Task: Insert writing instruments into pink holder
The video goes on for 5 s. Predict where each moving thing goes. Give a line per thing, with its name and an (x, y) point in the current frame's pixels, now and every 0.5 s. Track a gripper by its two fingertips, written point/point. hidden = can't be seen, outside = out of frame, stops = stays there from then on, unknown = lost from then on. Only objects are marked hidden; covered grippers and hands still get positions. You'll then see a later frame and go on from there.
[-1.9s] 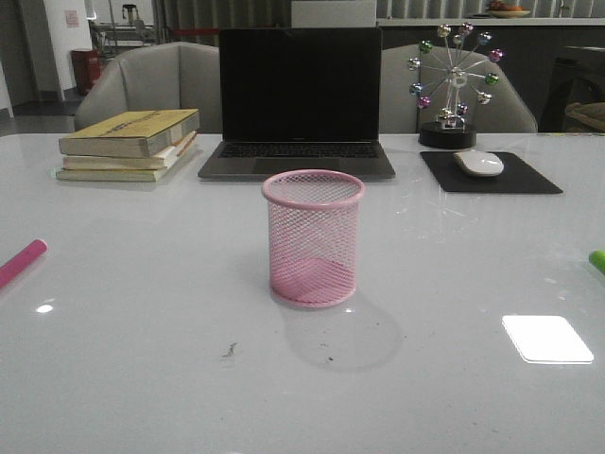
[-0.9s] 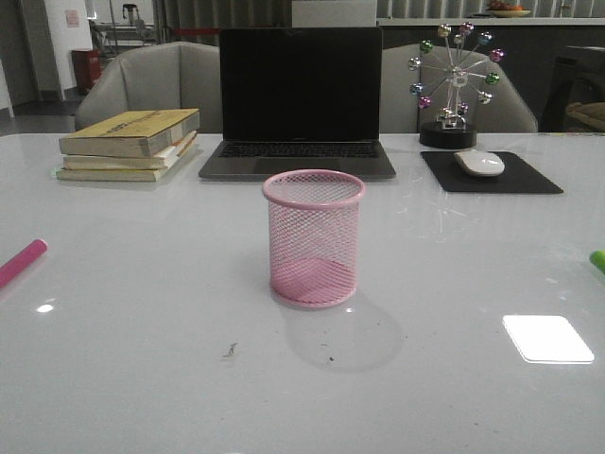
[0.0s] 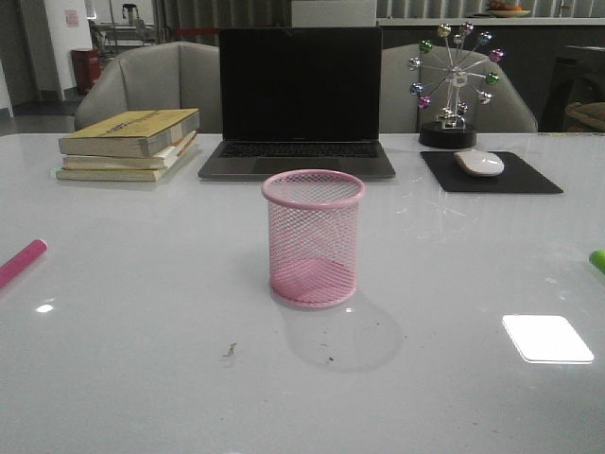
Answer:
green marker pen: (599, 262) (599, 262) (599, 262) (599, 262) (599, 262) hidden hidden (493, 51) (377, 51) (302, 91) (306, 157)
robot's right gripper: outside outside outside outside outside (599, 279)/outside outside (544, 80)/(577, 79) outside (269, 70)/(298, 66) (276, 164)/(316, 153)

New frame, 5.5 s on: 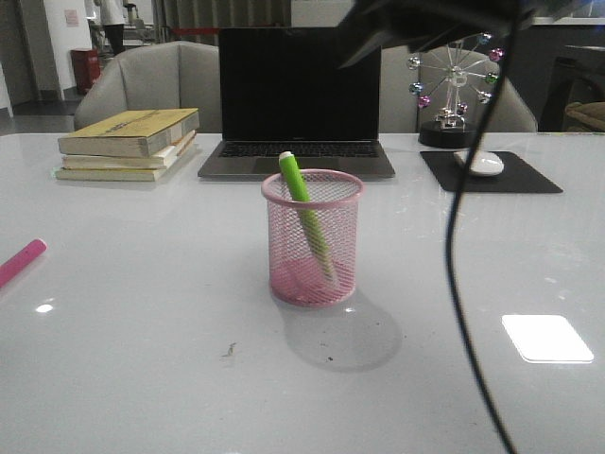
pink marker pen: (16, 266) (16, 266) (16, 266) (16, 266) (16, 266) (16, 256) (15, 227) (14, 199) (76, 89) (299, 73) (333, 158)
robot's left gripper: outside outside outside outside outside/(53, 263) (11, 259)/(49, 261) (12, 266)/(47, 268) (19, 258)/(39, 259) (91, 46)/(112, 45) outside (351, 115)/(372, 117)
robot's right gripper: (347, 59)/(407, 50) (593, 70)/outside outside stops

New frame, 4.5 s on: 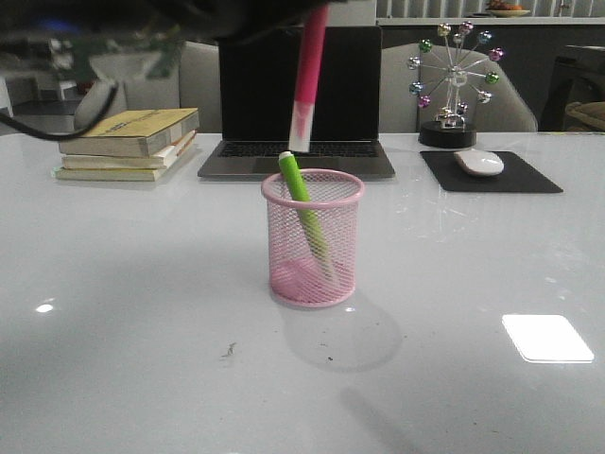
pink marker pen: (310, 73) (334, 162) (324, 212) (321, 225) stops
robot's left gripper: outside (350, 116)/(372, 118) (327, 85)/(374, 87) outside outside outside outside outside outside stops

